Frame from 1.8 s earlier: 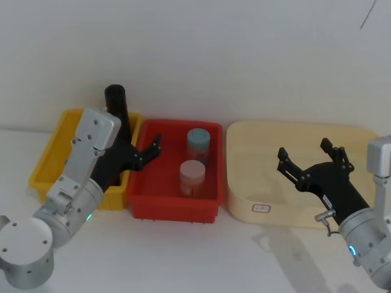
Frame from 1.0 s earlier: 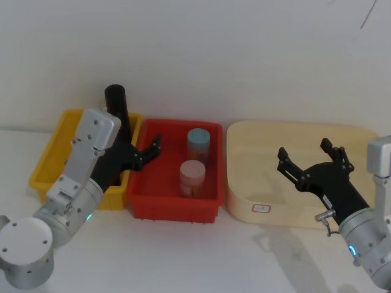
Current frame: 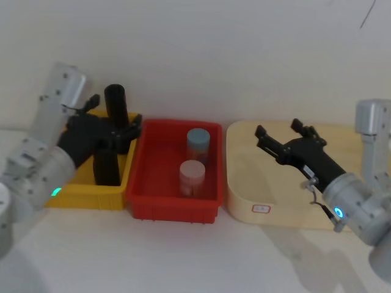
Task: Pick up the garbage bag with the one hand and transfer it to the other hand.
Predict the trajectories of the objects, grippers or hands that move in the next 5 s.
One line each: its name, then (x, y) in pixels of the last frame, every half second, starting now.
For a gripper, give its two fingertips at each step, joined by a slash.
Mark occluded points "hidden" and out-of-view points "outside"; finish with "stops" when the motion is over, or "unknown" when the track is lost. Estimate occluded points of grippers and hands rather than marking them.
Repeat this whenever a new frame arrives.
robot's left gripper: (102, 95)/(142, 116) (44, 106)/(84, 127) (38, 107)/(74, 130) (55, 113)/(87, 135) (75, 123)/(103, 143) (93, 118)/(120, 137) (99, 115)/(126, 133) (107, 117)/(123, 128) (110, 118)/(121, 125) stops
robot's right gripper: (260, 127)/(295, 119) (210, 104)/(241, 101) (180, 102)/(212, 97) (167, 115)/(199, 109) (160, 124)/(193, 118) (159, 127)/(192, 122) (164, 132)/(196, 127) (171, 140)/(202, 135) (172, 153)/(202, 146) (173, 164)/(204, 154) (173, 170)/(203, 158)

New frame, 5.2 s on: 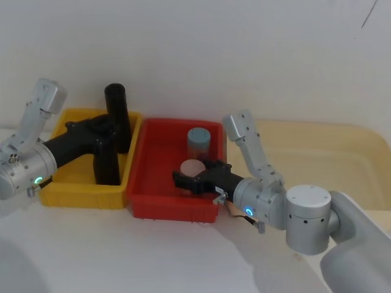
black garbage bag roll: (106, 150) (106, 150) (105, 149) (111, 108) (143, 70) (190, 58) (214, 61) (232, 67) (249, 71) (274, 84) (277, 86)
pink-lidded toothpick jar: (192, 178) (191, 179) (190, 178) (196, 148) (229, 110) (282, 97) (324, 134) (362, 182) (365, 183) (367, 187) hidden
robot's left gripper: (110, 118)/(121, 125) (110, 118)/(121, 125) (110, 116)/(121, 122) (113, 72)/(125, 80) (144, 28)/(156, 36) (197, 15)/(208, 24) (232, 22)/(242, 31) (237, 26)/(247, 34) (255, 32)/(265, 39) (283, 46)/(292, 54) (290, 51)/(299, 59)
robot's right gripper: (173, 172)/(202, 159) (176, 170)/(196, 161) (176, 169)/(196, 160) (181, 138)/(202, 128) (216, 94)/(240, 84) (268, 81)/(295, 73) (320, 100)/(349, 95) (350, 130)/(387, 127) (349, 134)/outside (328, 121)/(371, 114) (297, 115)/(338, 102)

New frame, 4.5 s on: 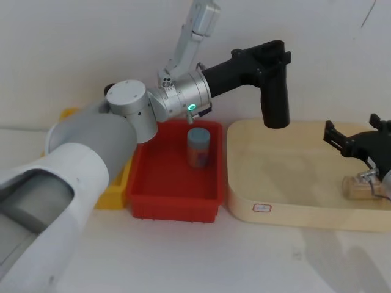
black garbage bag roll: (274, 84) (277, 86) (279, 89) (282, 90) (282, 90) (282, 90) (282, 90) (282, 90) (283, 90) (293, 91) (327, 101)
robot's left gripper: (283, 46)/(292, 54) (290, 51)/(299, 59) (292, 52)/(301, 60) (293, 53)/(302, 61) (293, 53)/(302, 61) (293, 53)/(302, 61) (293, 53)/(302, 61) (293, 53)/(302, 61) (292, 51)/(304, 62) (287, 47)/(310, 67) (286, 46)/(310, 68)
robot's right gripper: (328, 121)/(371, 114) (297, 115)/(338, 102) (260, 119)/(297, 102) (253, 118)/(289, 102) (259, 118)/(295, 103) (259, 115)/(296, 100) (259, 111)/(296, 95) (266, 105)/(288, 97) (267, 105)/(287, 97) (279, 104)/(299, 97) (312, 110)/(333, 107)

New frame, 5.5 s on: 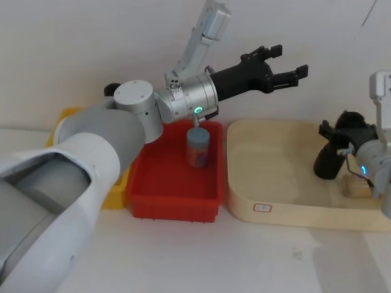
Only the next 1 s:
robot's right gripper: (325, 121)/(358, 120) (328, 125)/(365, 125) (329, 126)/(366, 126)

